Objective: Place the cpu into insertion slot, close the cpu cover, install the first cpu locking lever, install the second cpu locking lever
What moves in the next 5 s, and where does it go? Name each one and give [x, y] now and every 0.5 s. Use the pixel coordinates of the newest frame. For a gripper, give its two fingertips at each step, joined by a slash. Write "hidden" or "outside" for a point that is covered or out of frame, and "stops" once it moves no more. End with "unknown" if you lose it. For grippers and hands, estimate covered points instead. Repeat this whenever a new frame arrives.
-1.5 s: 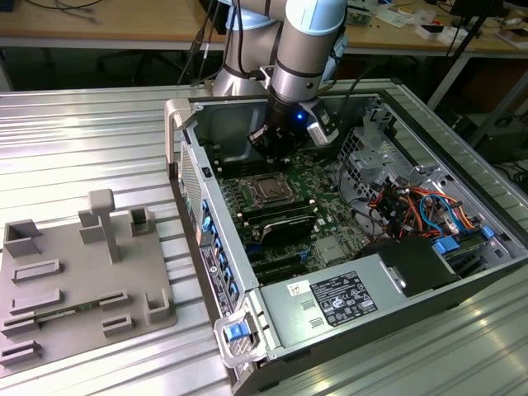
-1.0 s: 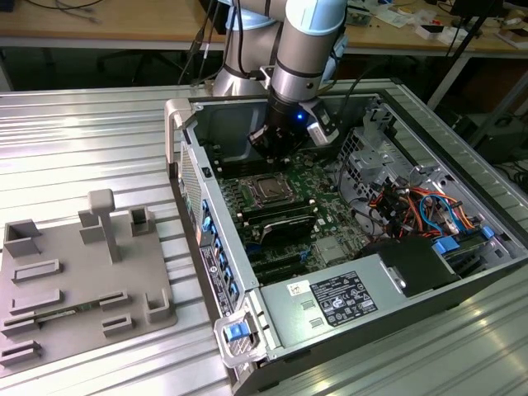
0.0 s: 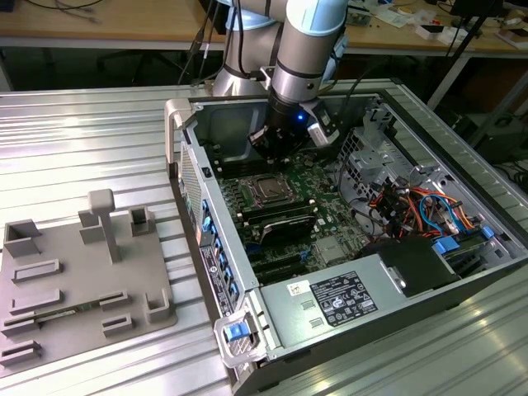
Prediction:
gripper: [275, 166]/[275, 166] [276, 167]/[276, 167] [278, 166]/[278, 167] [279, 167]/[279, 167] [280, 170]/[280, 170] [282, 172]/[281, 172] [282, 173]/[282, 173] [284, 173]/[284, 173] [285, 173]/[284, 173] stops

